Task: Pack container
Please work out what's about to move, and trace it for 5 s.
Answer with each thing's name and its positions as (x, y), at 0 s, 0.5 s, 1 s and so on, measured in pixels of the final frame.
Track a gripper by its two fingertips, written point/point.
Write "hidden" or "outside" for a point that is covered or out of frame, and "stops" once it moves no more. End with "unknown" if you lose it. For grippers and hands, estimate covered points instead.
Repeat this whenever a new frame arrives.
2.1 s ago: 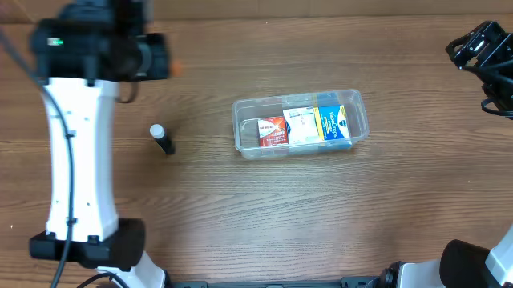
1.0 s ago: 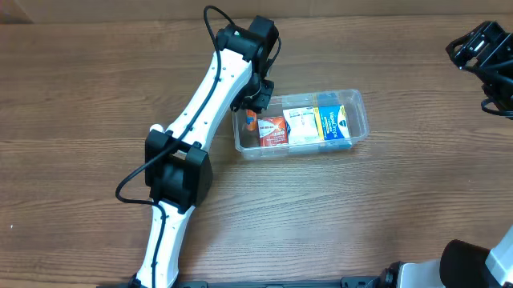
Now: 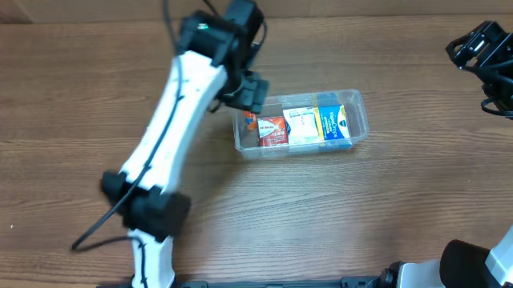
dark bottle with white cap: hidden (162, 139) (162, 139) (162, 139) (171, 137) (201, 112) hidden (249, 134) stops
robot's left gripper: (212, 99)/(253, 107) (118, 118)/(160, 108) (147, 145)/(176, 134) (155, 142)/(171, 137) (156, 141)/(167, 138) (208, 113)/(220, 114) (239, 117)/(250, 120) (246, 130)/(257, 133) (242, 131)/(253, 134) stops

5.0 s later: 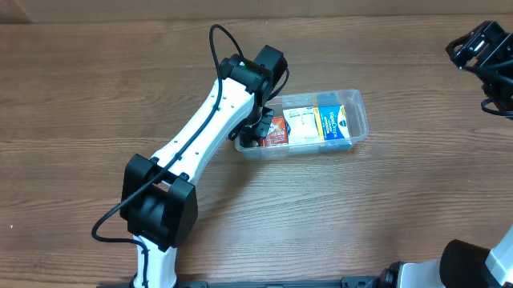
robot's left gripper: (240, 132)/(252, 136) (239, 133)/(252, 137) (187, 110)/(206, 111) (41, 183)/(106, 158) (119, 150)/(166, 134) (163, 152)/(206, 145) (126, 168)/(169, 160) (152, 186)/(184, 177) stops
robot's right gripper: (450, 47)/(486, 82) (450, 47)/(486, 82) (450, 47)/(486, 82) (450, 47)/(486, 82) (450, 47)/(486, 82) (450, 47)/(486, 82) (450, 47)/(486, 82) (450, 47)/(486, 82) (450, 47)/(486, 82) (450, 47)/(486, 82) (439, 17)/(497, 29)

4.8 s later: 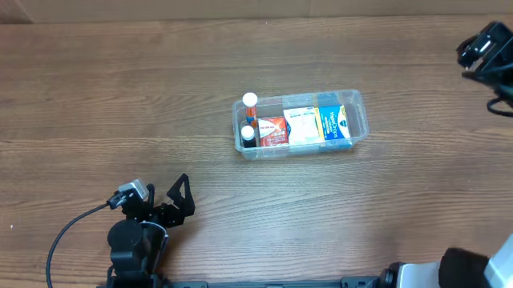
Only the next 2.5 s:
robot's right gripper: (464, 43)/(505, 76) (401, 78)/(459, 73) (374, 159)/(422, 150) (366, 163)/(412, 153) (361, 166)/(405, 156) (361, 168)/(404, 160)

